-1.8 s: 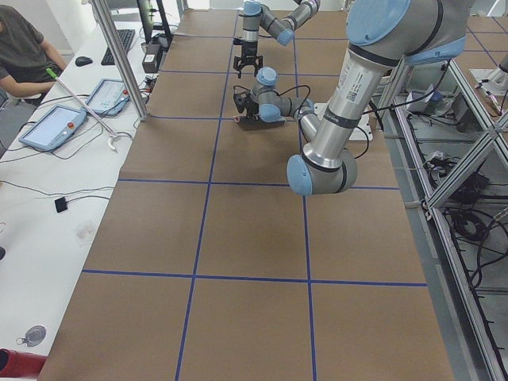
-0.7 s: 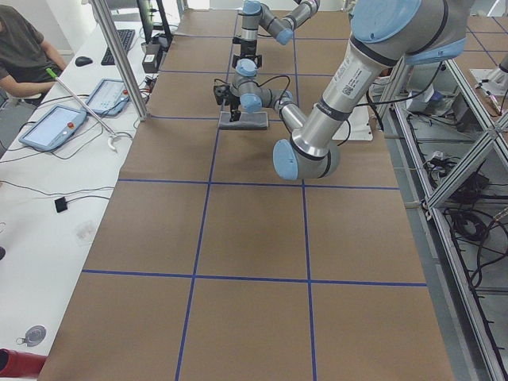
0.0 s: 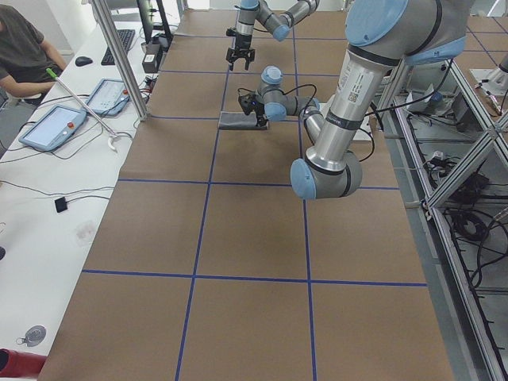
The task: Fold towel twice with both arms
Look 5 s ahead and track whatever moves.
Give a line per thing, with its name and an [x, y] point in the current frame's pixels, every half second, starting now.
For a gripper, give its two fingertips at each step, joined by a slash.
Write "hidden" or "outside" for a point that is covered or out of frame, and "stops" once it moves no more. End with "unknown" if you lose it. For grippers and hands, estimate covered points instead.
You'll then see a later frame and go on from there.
grey towel: [244, 121] [244, 121] [244, 121] [244, 121] [243, 121] [243, 121] [241, 121] [238, 121] [234, 120] [230, 120] [227, 121]
robot's left gripper: [257, 126]/[249, 112] [268, 128]/[262, 117] [269, 129]/[263, 119] [268, 129]/[263, 120] [268, 129]/[264, 121] [267, 127]/[263, 122] [265, 123]/[265, 123] [258, 116]/[258, 115] [239, 106]/[239, 105] [226, 109]/[226, 109] [219, 113]/[219, 112]

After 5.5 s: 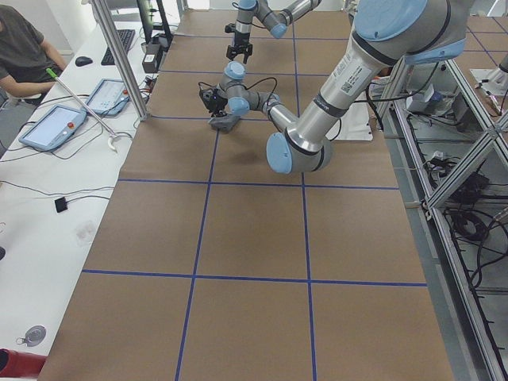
robot's left gripper: [212, 116]/[211, 113] [212, 118]/[204, 103] [219, 123]/[212, 108] [224, 130]/[217, 114] [228, 130]/[221, 115] [229, 122]/[222, 106] [228, 126]/[221, 109] [221, 147]/[223, 131] [205, 193]/[215, 176] [202, 236]/[212, 212] [205, 242]/[214, 217]
robot's right gripper: [232, 68]/[245, 66] [231, 69]/[244, 67] [230, 67]/[242, 65] [229, 66]/[242, 64] [229, 66]/[242, 64] [229, 65]/[242, 64] [226, 55]/[239, 54] [225, 41]/[232, 36] [229, 22]/[232, 15] [241, 16]/[241, 9] [246, 15]/[247, 9]

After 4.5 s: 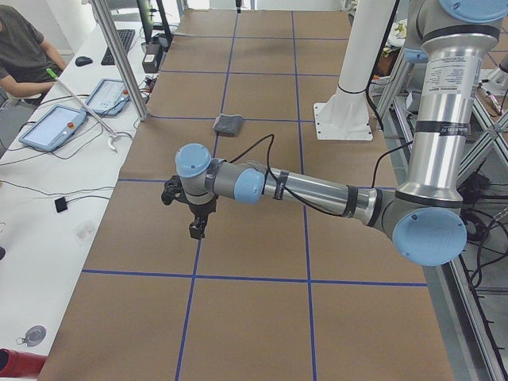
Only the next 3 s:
robot's left gripper: [202, 236]/[212, 212] [205, 242]/[214, 217] [207, 244]/[216, 219] [206, 244]/[215, 218] [207, 246]/[215, 220] stops

